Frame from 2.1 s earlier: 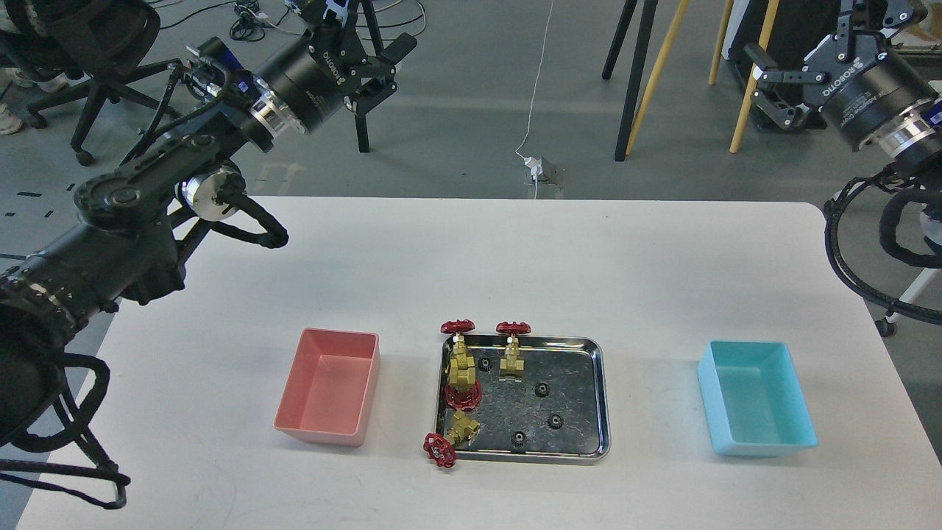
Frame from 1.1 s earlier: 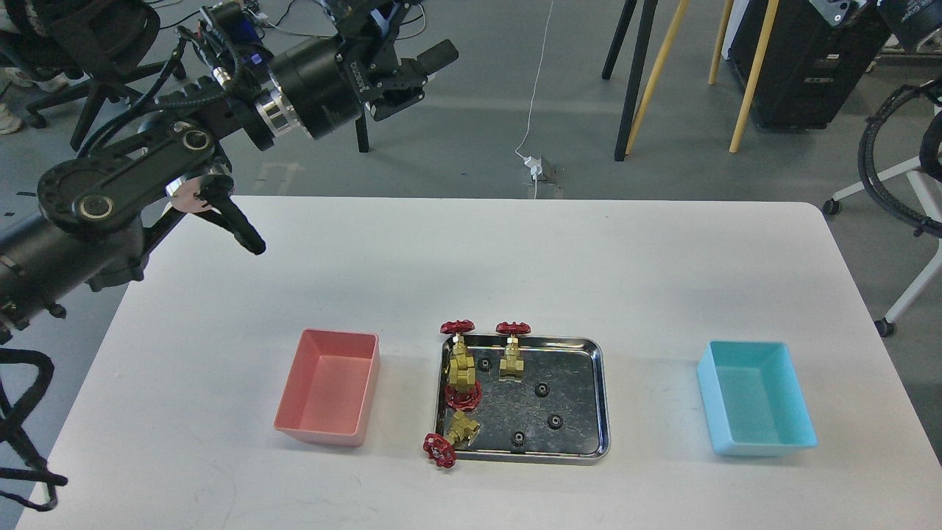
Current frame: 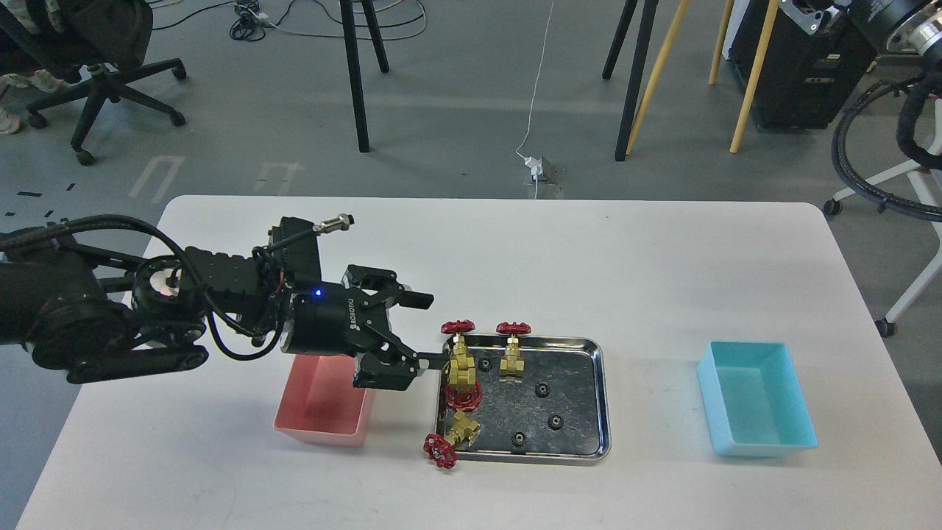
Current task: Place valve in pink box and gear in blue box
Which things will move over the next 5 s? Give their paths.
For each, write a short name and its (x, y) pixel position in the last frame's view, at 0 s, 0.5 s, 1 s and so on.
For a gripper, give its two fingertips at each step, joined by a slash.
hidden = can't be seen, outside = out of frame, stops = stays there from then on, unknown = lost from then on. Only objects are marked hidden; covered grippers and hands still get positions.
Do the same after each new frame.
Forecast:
brass valve with red handwheel: (462, 389) (462, 389) (462, 389) (462, 389) (462, 389) (462, 388) (461, 377) (442, 355) (388, 356) (335, 357) (312, 368)
robot's left gripper: (441, 354)/(425, 302) (446, 407)/(433, 355) (457, 402)/(441, 354) (464, 393)/(448, 348) (460, 389)/(448, 358) (456, 384)/(451, 370) (454, 378)/(452, 372) (446, 336)/(444, 330) (355, 327)/(352, 321) (308, 357)/(305, 351) (303, 365)/(296, 351)
robot's right gripper: outside outside outside outside outside outside outside outside/(787, 1) outside/(788, 2) outside/(787, 5) outside/(790, 12)

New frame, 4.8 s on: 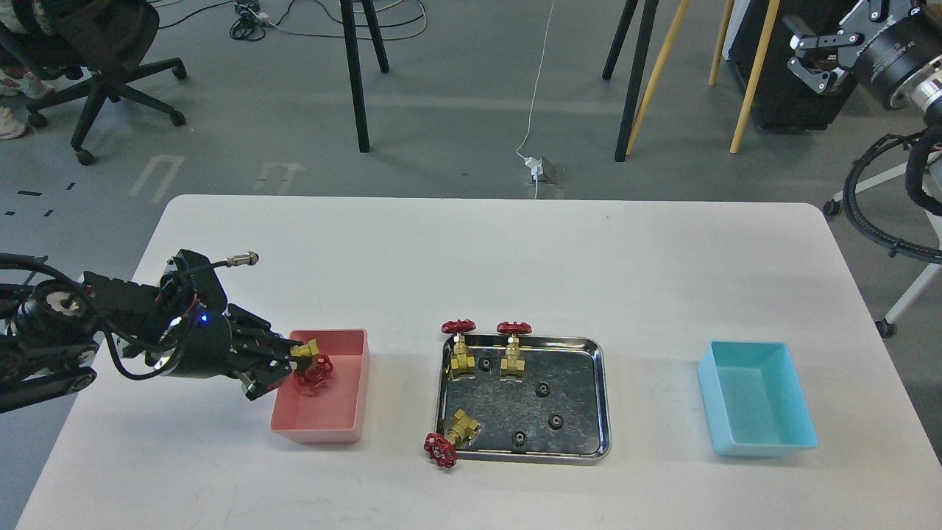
robot's left gripper: (301, 361)/(296, 351) (307, 368)/(295, 347) (322, 344)/(301, 311) (349, 229)/(319, 214) (417, 62)/(413, 106) (401, 52)/(419, 106) (399, 63)/(417, 117) (402, 76)/(420, 128) (389, 78)/(410, 130) (386, 90)/(407, 141) (381, 89)/(403, 140)
robot's right gripper: outside/(787, 12) outside/(794, 18) outside/(791, 18) (757, 28)/(758, 91) (697, 224)/(742, 234) (690, 345)/(739, 336) (682, 348)/(729, 332) (589, 360)/(627, 325) (546, 411)/(563, 380) (551, 427)/(565, 395) (553, 430)/(566, 401)

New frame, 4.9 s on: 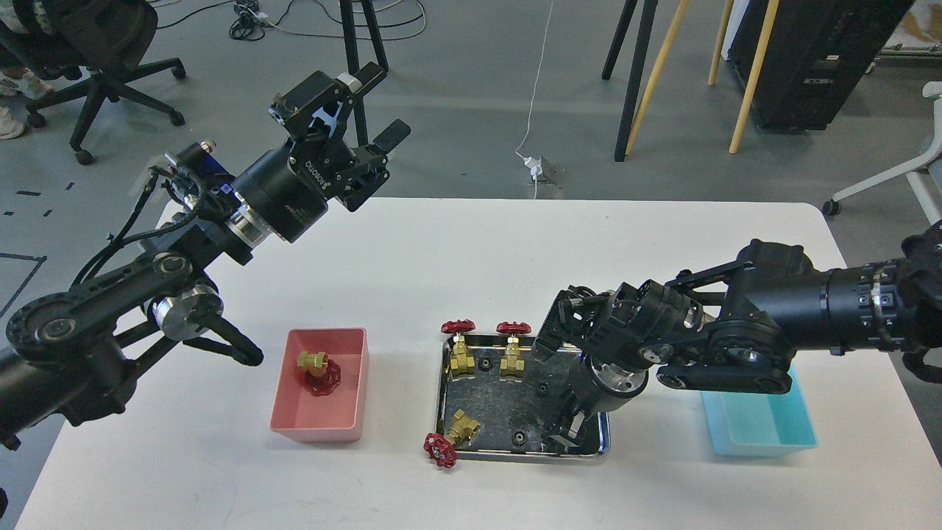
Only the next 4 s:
small black gear: (555, 421) (555, 421) (555, 421) (553, 425) (564, 413) (688, 368) (756, 373) (737, 403) hidden
robot's left gripper: (382, 87)/(403, 138) (381, 92)/(403, 143) (381, 96)/(403, 146) (368, 95)/(393, 146) (368, 95)/(393, 146) (377, 103)/(402, 154) (392, 112)/(417, 163) (386, 115)/(411, 164) outside/(348, 37)
robot's right gripper: (551, 432)/(564, 403) (551, 432)/(563, 404) (550, 434)/(561, 408) (549, 432)/(557, 414) (552, 417)/(552, 417) (671, 333)/(671, 333) (759, 390)/(785, 367) (711, 306)/(763, 292) outside/(698, 35)

